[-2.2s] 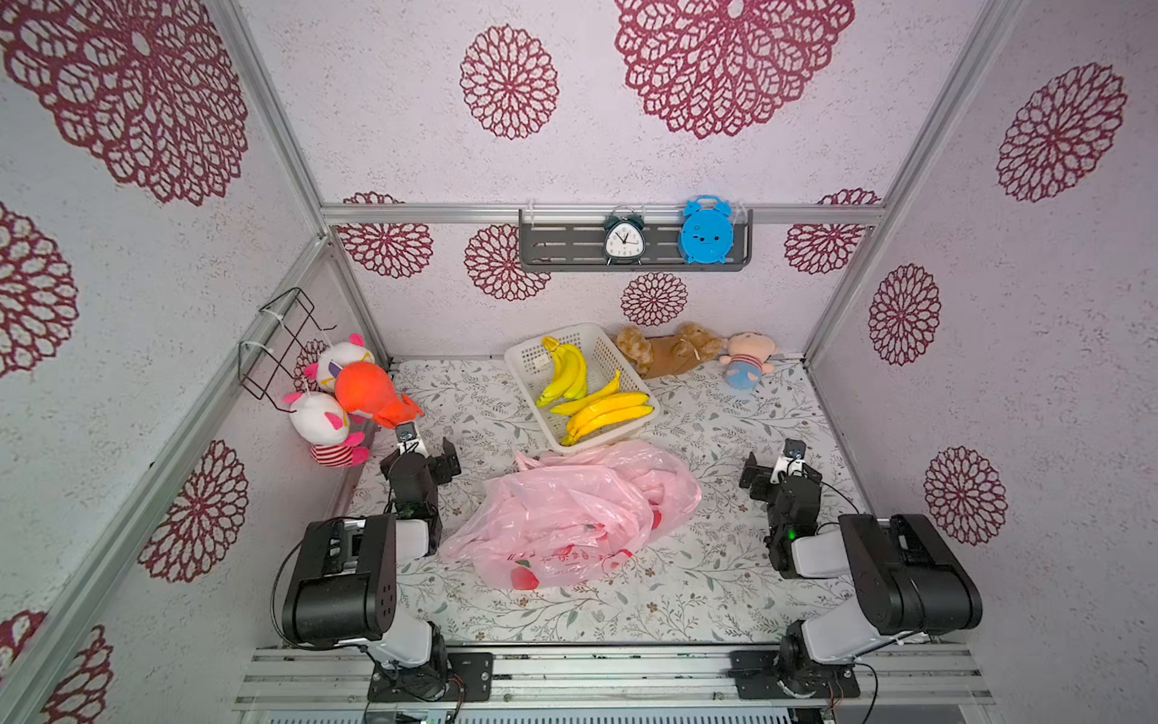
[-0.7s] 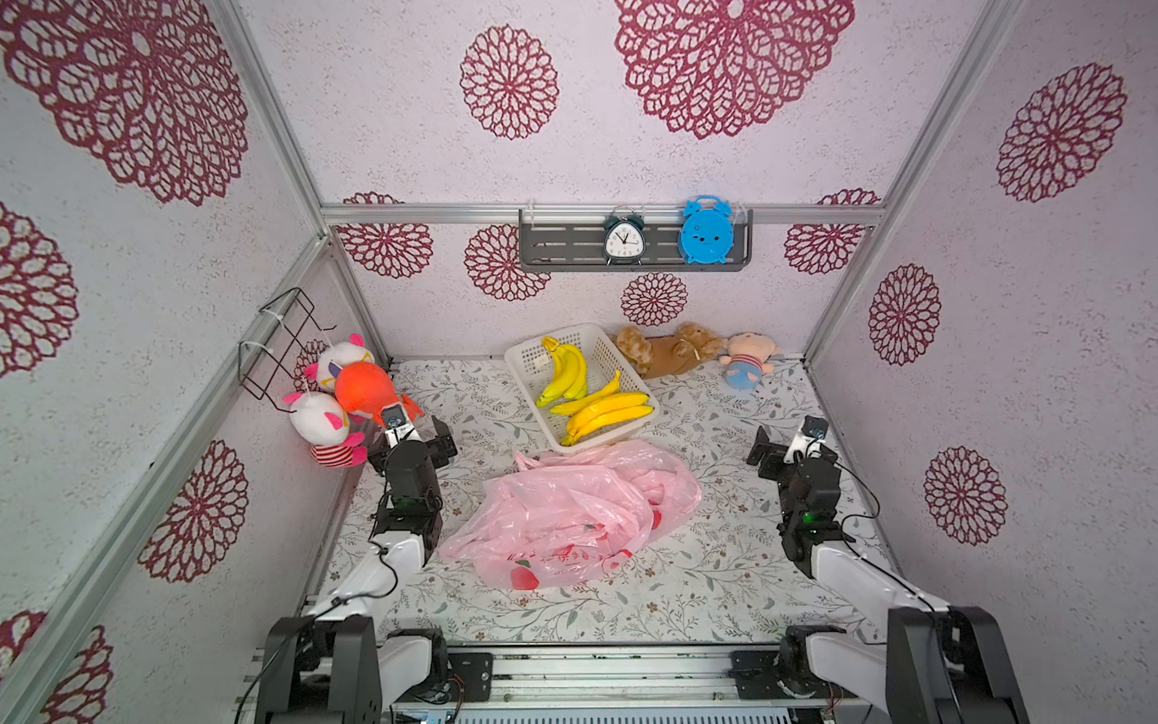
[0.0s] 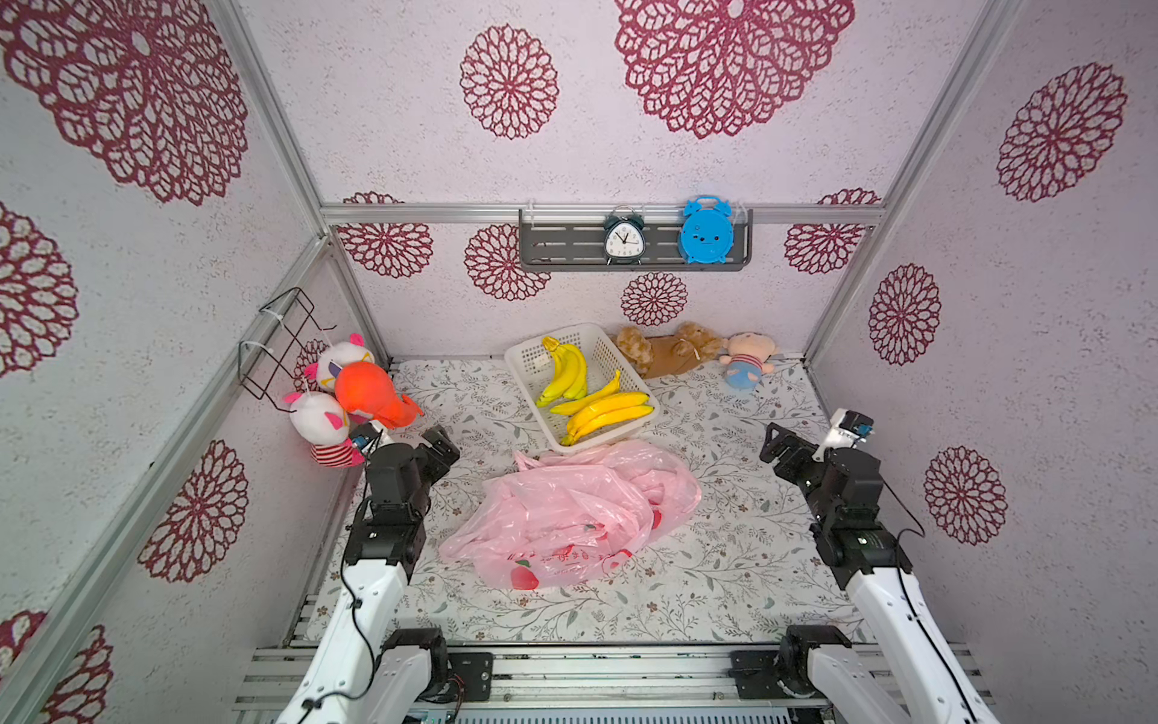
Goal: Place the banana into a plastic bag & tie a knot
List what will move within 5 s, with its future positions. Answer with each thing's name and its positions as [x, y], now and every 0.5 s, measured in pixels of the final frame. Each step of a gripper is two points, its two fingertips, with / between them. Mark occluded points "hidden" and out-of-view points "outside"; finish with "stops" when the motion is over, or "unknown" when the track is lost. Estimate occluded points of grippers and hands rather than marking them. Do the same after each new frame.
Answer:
yellow banana bunch: [565, 371] [565, 371] [573, 368] [610, 362] [639, 363] [650, 367] stops
orange-yellow banana bunch: [604, 411] [604, 411] [611, 407] [647, 403] [682, 400] [702, 398] stops
white plastic basket: [583, 386] [583, 386] [591, 383] [629, 381] [660, 380] [675, 380] stops
brown plush dog: [669, 349] [669, 349] [674, 349] [707, 348] [733, 346] stops
pink and blue plush doll: [747, 360] [747, 360] [749, 360] [777, 360] [797, 361] stops
robot's left gripper: [404, 459]/[440, 429] [491, 410]/[520, 387] [532, 399]/[560, 382] [576, 389]/[604, 380] [625, 396]/[654, 390] [595, 376]/[632, 373] [495, 452]/[542, 442] [419, 536]/[464, 504] [409, 578]/[446, 534] [425, 600]/[457, 552] [450, 567]/[474, 527]
robot's right gripper: [770, 427]/[813, 448] [700, 417]/[737, 429] [679, 403]/[714, 412] [696, 407]/[731, 418] [724, 409]/[760, 423] [713, 407]/[748, 419] [686, 419]/[719, 424] [664, 375]/[692, 382] [653, 375]/[673, 381] [657, 375]/[668, 379] [662, 360]/[673, 364]

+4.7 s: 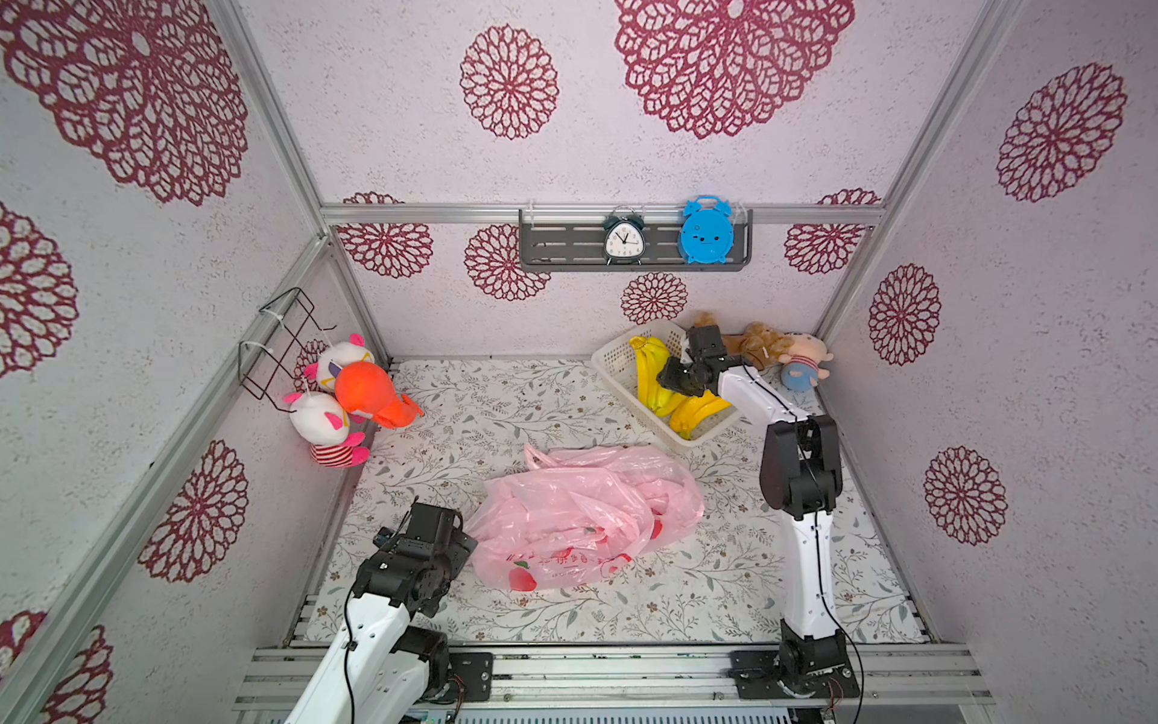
yellow banana bunch: [653, 373] [650, 360] [613, 404] [548, 498] [559, 508] [565, 509] [567, 505] [559, 507] [554, 509] [554, 509] [542, 498]
robot's left gripper: [435, 592]/[463, 546] [464, 539]/[474, 523] [461, 494]/[462, 493] [470, 490]/[471, 489] [468, 486]/[469, 485] [488, 472]/[489, 471] [520, 463]/[521, 463] [501, 478]/[503, 478] [501, 478]/[502, 478] [499, 478]/[501, 477] [474, 457]/[475, 456]
robot's right gripper: [659, 376]/[670, 380] [657, 365]/[669, 368] [623, 406]/[633, 406] [558, 493]/[564, 484] [567, 511]/[576, 505] [575, 508]/[585, 502] [572, 495]/[584, 488] [593, 500]/[618, 485] [615, 536]/[630, 525] [589, 532]/[598, 526] [596, 488]/[597, 487]

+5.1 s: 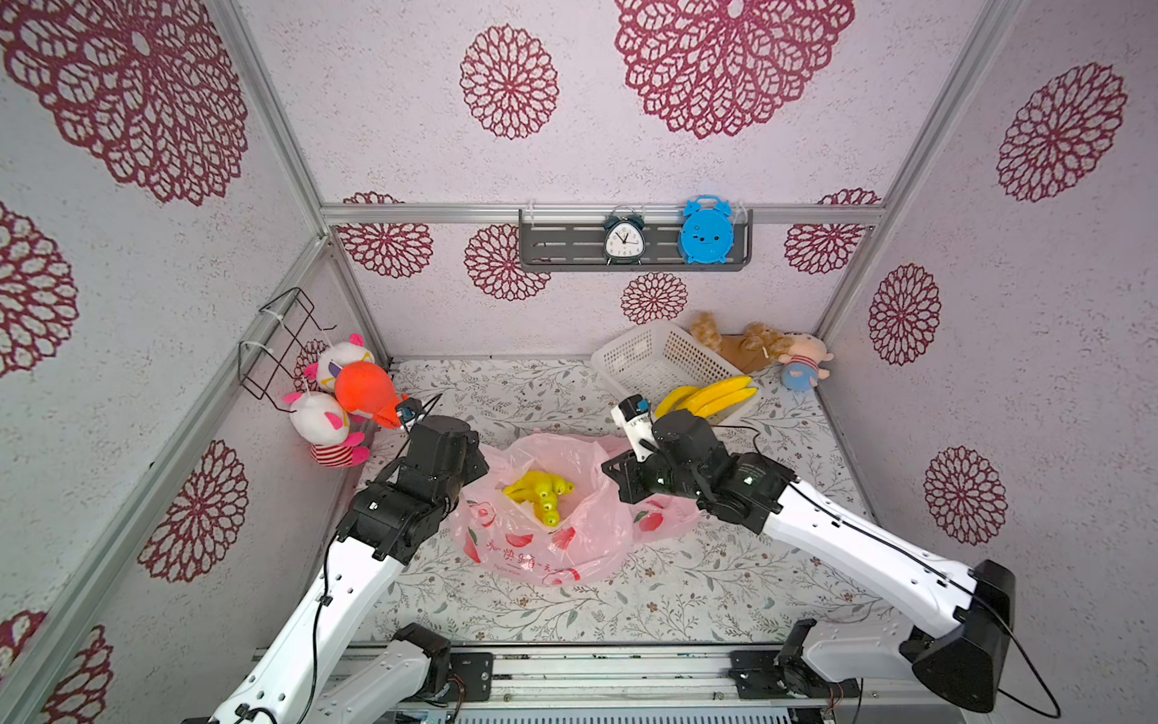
yellow banana bunch: [539, 496] [539, 510] hidden hidden [552, 507] [552, 507] [552, 505] hidden hidden hidden [612, 507]
pink plastic bag: [546, 509] [543, 492] [546, 486] [548, 491] [545, 496] [545, 498] [545, 498] [556, 487] [588, 483] [600, 479] [603, 478]
robot's left gripper: [462, 449]/[464, 449] [423, 424]/[425, 423] [423, 420]/[425, 420] [425, 425]/[427, 424] [424, 428]/[426, 427] [424, 429]/[426, 429] [424, 427]/[426, 426] [417, 415]/[455, 402] [414, 433]/[468, 417] [427, 458]/[471, 451] [480, 494]/[508, 495]
robot's right gripper: [602, 470]/[603, 470] [621, 420]/[623, 420] [627, 399]/[630, 398] [637, 422]/[662, 407] [631, 447]/[662, 414] [608, 462]/[633, 413] [586, 465]/[610, 422] [606, 396]/[607, 395] [653, 372]/[654, 372] [659, 374]/[660, 373] [660, 363]/[661, 363]

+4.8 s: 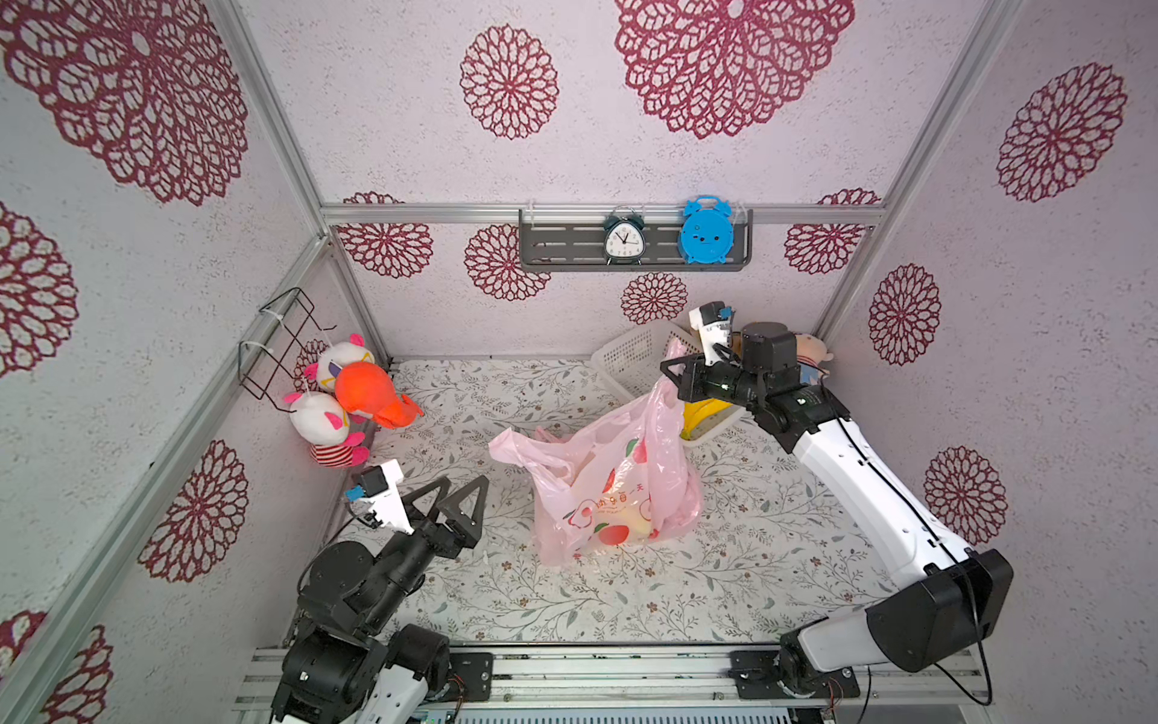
pink plastic bag: [603, 478] [604, 478] [608, 478] [608, 478] [595, 471] [582, 465] [588, 484] [590, 496] stops
robot's left gripper: [449, 478]/[486, 476] [503, 485]/[527, 493] [537, 468]/[559, 491] [549, 462]/[570, 494] [563, 438]/[582, 464] [537, 388]/[538, 388] [520, 425]/[522, 425] [523, 442]/[524, 442] [525, 444]/[527, 444] [532, 438]/[533, 439] [540, 438]/[541, 439]
robot's right gripper: [662, 366]/[663, 366] [658, 364]/[659, 364] [658, 367]/[659, 367] [658, 369]/[659, 369] [656, 368]/[657, 368] [656, 366]/[657, 366] [635, 379]/[636, 379] [616, 417]/[627, 405] [638, 446]/[666, 410] [631, 444]/[638, 431] [640, 444]/[665, 409]

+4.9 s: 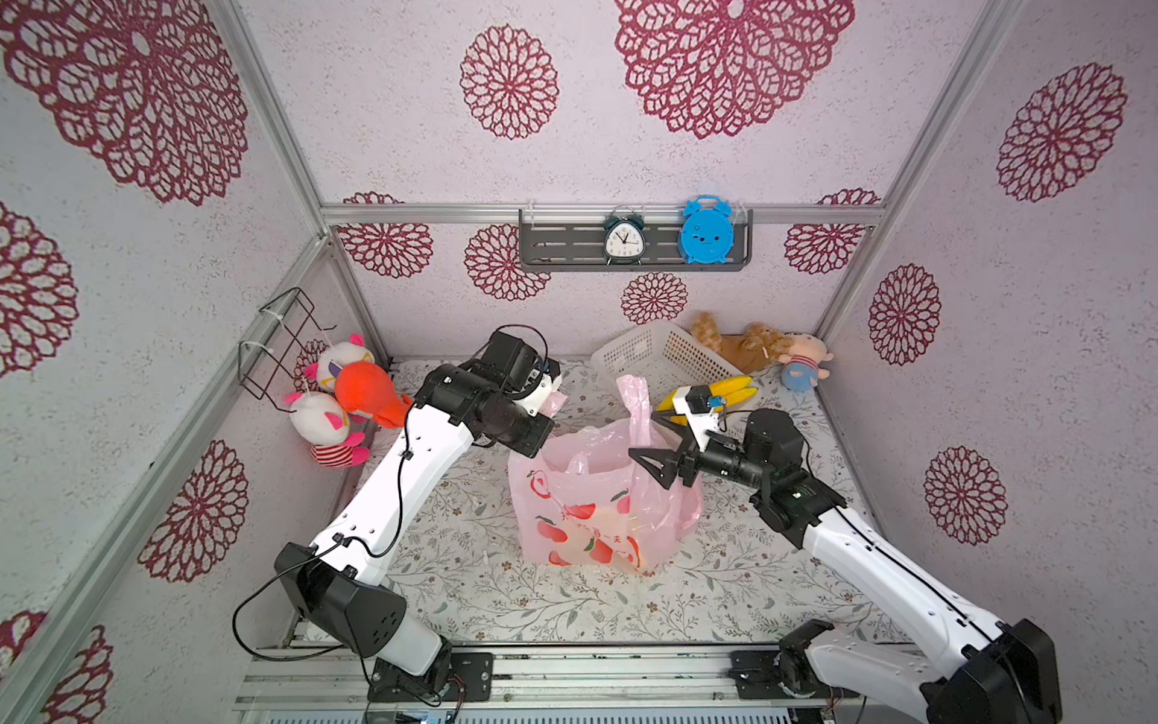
robot's left gripper: [539, 439]/[541, 440] [544, 436]/[545, 436] [545, 437]/[546, 437] [544, 437]/[546, 437] [545, 437]/[546, 437] [545, 437]/[547, 438] [545, 437]/[547, 438] [549, 433]/[551, 434] [548, 430]/[549, 431] [536, 411]/[567, 432] [491, 427]/[538, 441]
robot's right gripper: [630, 450]/[651, 417] [655, 438]/[670, 404] [647, 434]/[656, 401] [644, 420]/[652, 385] [633, 430]/[642, 397] [632, 451]/[643, 419] [634, 440]/[653, 408] [639, 429]/[642, 425] [642, 410]/[642, 409] [642, 428]/[643, 428] [645, 421]/[646, 420]

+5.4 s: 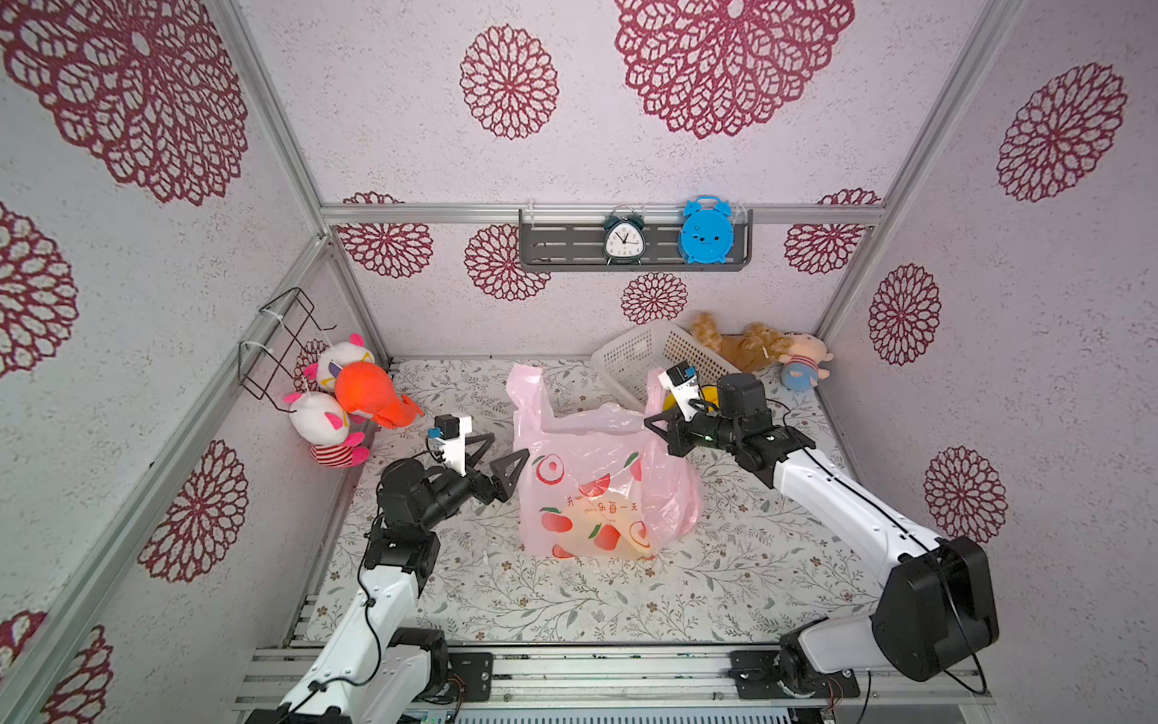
pink plastic bag: [597, 481] [597, 481] [594, 473] [592, 465] stops
robot's left gripper: [494, 438]/[527, 453] [518, 414]/[540, 436] [538, 395]/[551, 407] [552, 396]/[553, 397] [543, 405]/[544, 405] [499, 434]/[538, 451] [481, 419]/[514, 441] [471, 411]/[502, 433] [477, 387]/[497, 408] [501, 390]/[514, 415] [525, 404]/[526, 406]
robot's right gripper: [646, 422]/[647, 421] [643, 422]/[644, 422] [640, 424]/[641, 424] [645, 421]/[646, 420] [630, 413]/[631, 412] [632, 431]/[632, 430] [631, 406]/[632, 405] stops

